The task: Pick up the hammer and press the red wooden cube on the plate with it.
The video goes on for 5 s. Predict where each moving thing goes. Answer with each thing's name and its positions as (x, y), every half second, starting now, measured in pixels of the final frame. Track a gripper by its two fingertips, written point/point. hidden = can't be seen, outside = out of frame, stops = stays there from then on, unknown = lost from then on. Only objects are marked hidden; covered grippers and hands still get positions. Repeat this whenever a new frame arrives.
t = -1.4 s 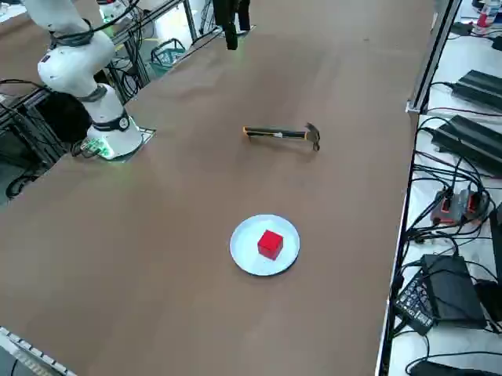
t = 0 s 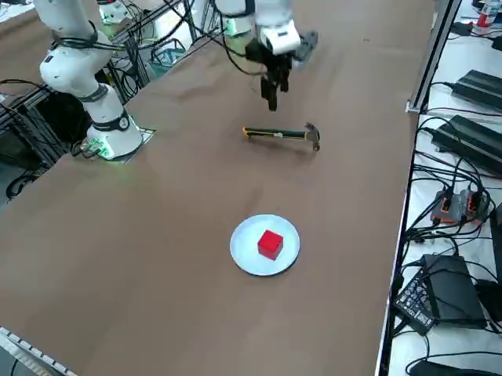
black and yellow hammer: (285, 135) (285, 135) (285, 135) (285, 135) (287, 133) (290, 131) (271, 156) (251, 182) (236, 202) (235, 204) (233, 207)
gripper: (274, 111)/(286, 92) (285, 124)/(296, 107) (289, 140)/(300, 123) (292, 145)/(301, 130) (296, 144)/(299, 138) (301, 140)/(304, 136) (283, 154)/(286, 150) (256, 196)/(260, 191) (251, 218)/(254, 213) (254, 222)/(258, 217) (251, 218)/(254, 212)

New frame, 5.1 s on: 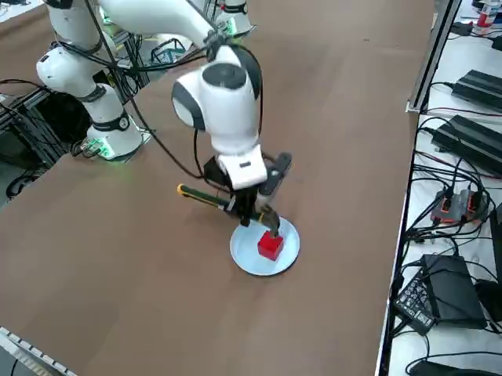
black and yellow hammer: (233, 208) (234, 210) (235, 213) (241, 203) (262, 156) (270, 143) (274, 142) (278, 141) stops
gripper: (247, 222)/(250, 217) (251, 226)/(255, 220) (252, 216)/(256, 210) (251, 225)/(254, 220) (274, 171)/(277, 165) (295, 133)/(296, 128) (294, 143)/(295, 139) (290, 148)/(292, 144) (290, 149)/(294, 136) (298, 135)/(304, 117) (286, 105)/(294, 84)

